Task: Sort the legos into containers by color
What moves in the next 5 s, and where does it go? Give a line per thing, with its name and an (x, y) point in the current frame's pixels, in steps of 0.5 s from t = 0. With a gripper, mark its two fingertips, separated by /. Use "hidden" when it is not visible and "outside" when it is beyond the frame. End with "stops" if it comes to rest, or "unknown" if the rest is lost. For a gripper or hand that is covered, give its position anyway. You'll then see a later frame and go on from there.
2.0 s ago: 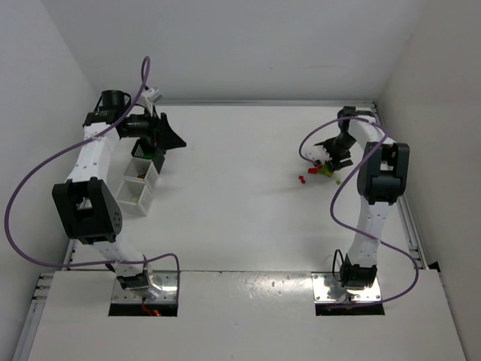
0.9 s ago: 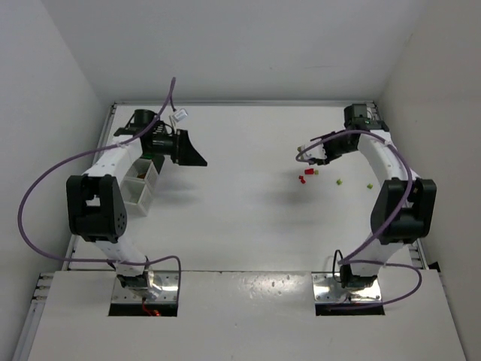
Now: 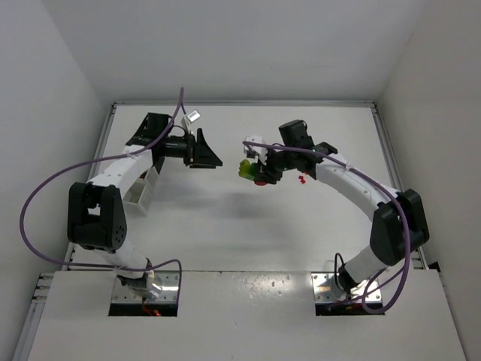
lime rounded lego brick: (245, 168) (235, 170) (232, 170) (227, 167) (218, 164) (217, 172) (216, 176) (216, 178) stops
dark green lego brick: (252, 170) (242, 171) (239, 171) (234, 167) (225, 167) (224, 173) (223, 177) (223, 179) stops
lime square lego brick: hidden hidden hidden (241, 176) (251, 189) (254, 197) stops
red round flower lego: (260, 180) (252, 180) (249, 179) (249, 179) (258, 191) (260, 196) (259, 190) stops
robot's left gripper: (216, 166)/(223, 163) (224, 167)/(231, 165) (230, 169)/(234, 168) (224, 165)/(226, 163) (216, 165)/(219, 164) (214, 173)/(217, 172) (215, 177)/(217, 177) (216, 179)/(217, 180) stops
robot's right gripper: (254, 179)/(255, 171) (245, 179)/(246, 170) (242, 178)/(243, 170) (243, 179)/(245, 170) (252, 190)/(254, 182) (246, 193)/(250, 178) (229, 186)/(228, 177) (225, 182)/(224, 177) (224, 184)/(224, 178) (231, 183)/(232, 177) (230, 179)/(227, 173)

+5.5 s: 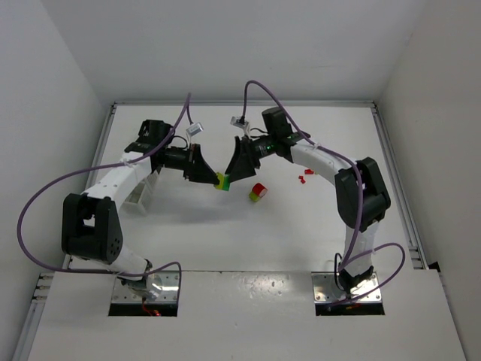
lime rounded lego brick: (219, 180) (219, 180) (180, 169) (158, 174) (146, 185) (135, 196) (135, 200) stops
dark green lego brick: (226, 183) (226, 183) (228, 189) (227, 188) (223, 185) (219, 181) (206, 177) (204, 176) (201, 168) (172, 155) (156, 148)
robot's left gripper: (219, 180)/(220, 181) (220, 179)/(221, 181) (175, 161)/(179, 162) (126, 194)/(133, 194) (120, 195)/(127, 195) (124, 180)/(137, 181) (186, 169)/(190, 176) (205, 169)/(209, 178) (205, 175)/(208, 180) (176, 162)/(180, 164) (151, 154)/(158, 154)
robot's right gripper: (228, 180)/(225, 174) (225, 181)/(224, 179) (228, 186)/(227, 183) (228, 182)/(229, 178) (226, 180)/(226, 176) (218, 180)/(218, 175) (206, 177)/(205, 172) (202, 175)/(201, 169) (200, 171)/(199, 167) (209, 167)/(211, 158) (238, 184)/(244, 171)

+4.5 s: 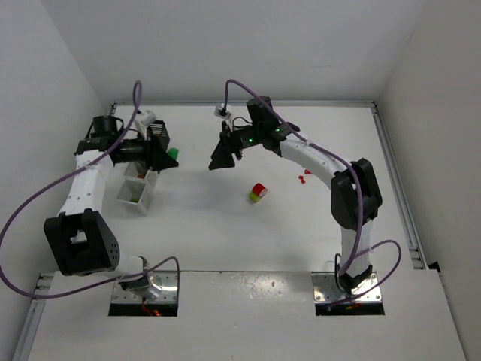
dark green lego brick: (172, 155) (156, 148) (149, 155) (149, 155) (149, 155) (149, 155) (149, 155) (149, 155) hidden hidden hidden
lime square lego brick: (255, 196) (255, 196) (255, 196) (255, 196) (255, 196) (255, 196) (255, 196) (255, 196) (248, 186) (225, 162) (215, 155)
red round flower lego: (259, 190) (259, 190) (259, 190) (259, 190) (259, 190) (259, 190) (259, 190) (259, 190) (253, 183) (233, 161) (225, 156)
robot's left gripper: (176, 162)/(180, 164) (151, 154)/(158, 154) (141, 143)/(150, 142) (139, 144)/(154, 143) (150, 129)/(166, 132) (160, 133)/(174, 138) (162, 140)/(177, 144) (163, 145)/(178, 147) (175, 152)/(187, 156) (196, 165)/(204, 173) (206, 161)/(212, 170)
robot's right gripper: (209, 167)/(211, 158) (239, 184)/(244, 171) (245, 185)/(253, 169) (250, 188)/(260, 172) (259, 197)/(267, 181) (274, 191)/(261, 172) (271, 195)/(254, 179) (267, 202)/(256, 189) (256, 187)/(253, 180) (229, 159)/(228, 152) (223, 160)/(223, 155)

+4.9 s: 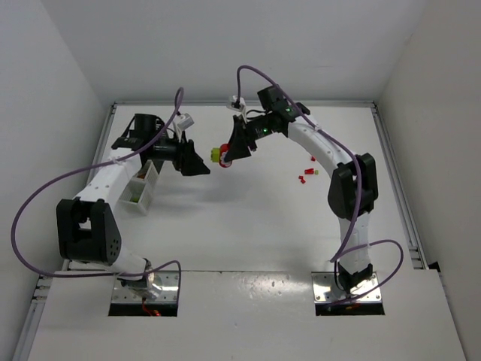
lime square lego brick: (216, 155) (213, 157) (213, 157) (164, 140) (138, 177) (134, 194) stops
red round flower lego: (225, 156) (223, 158) (223, 159) (239, 165) (244, 168) (239, 167) (225, 166) (206, 169) (205, 170) (202, 167) (184, 152)
robot's left gripper: (204, 162)/(210, 171) (211, 155)/(216, 164) (215, 156)/(216, 159) (162, 136)/(166, 138) (134, 181)/(140, 182) (126, 189)/(138, 191) (163, 163)/(171, 170) (197, 156)/(203, 165) (203, 157)/(209, 166) (206, 160)/(209, 165) (182, 144)/(186, 148)
robot's right gripper: (224, 160)/(223, 155) (222, 162)/(221, 158) (223, 162)/(222, 158) (241, 170)/(241, 166) (244, 172)/(245, 168) (243, 172)/(244, 167) (224, 170)/(224, 165) (207, 173)/(206, 168) (205, 174)/(204, 168) (205, 173)/(204, 168) (218, 177)/(218, 167)

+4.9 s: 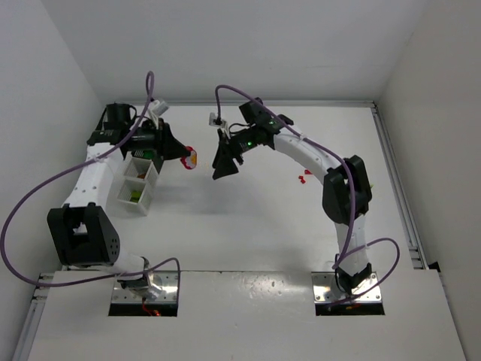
red round flower lego: (189, 157) (162, 127) (151, 119) (151, 127) (154, 135) (154, 135) (154, 135) (154, 135) (154, 135) hidden hidden
tiny lime lego piece: hidden (339, 181) (339, 181) (339, 181) (339, 181) (339, 181) (339, 181) (339, 181) (319, 174) (275, 158) (250, 151)
robot's left gripper: (187, 149)/(191, 152) (156, 118)/(164, 119) (143, 113)/(151, 112) (146, 116)/(154, 115) (140, 111)/(158, 112) (147, 98)/(167, 101) (153, 111)/(173, 114) (153, 113)/(174, 116) (167, 138)/(184, 139) (203, 160)/(213, 164) (220, 155)/(231, 165)
robot's right gripper: (213, 176)/(213, 167) (247, 174)/(254, 163) (268, 169)/(279, 158) (280, 165)/(296, 152) (310, 167)/(326, 158) (341, 175)/(347, 171) (339, 181)/(345, 177) (337, 182)/(343, 179) (323, 175)/(325, 174) (260, 150)/(260, 150) (245, 146)/(246, 148)

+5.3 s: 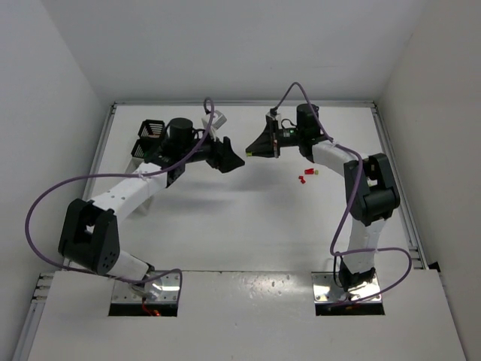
robot's left gripper: (233, 152)/(244, 162) (245, 150)/(253, 159) (250, 152)/(253, 155) (238, 152)/(240, 154) (163, 168)/(166, 171) (133, 195)/(136, 197) (128, 188)/(138, 193) (134, 150)/(146, 159) (149, 145)/(161, 154) stops
robot's right gripper: (246, 151)/(246, 153) (246, 150)/(246, 152) (245, 152)/(245, 154) (250, 144)/(251, 157) (275, 147)/(285, 150) (300, 171)/(316, 164) (309, 175)/(326, 166) (355, 172)/(368, 170) (367, 182)/(380, 180) (369, 187)/(381, 186) (369, 186)/(379, 186)

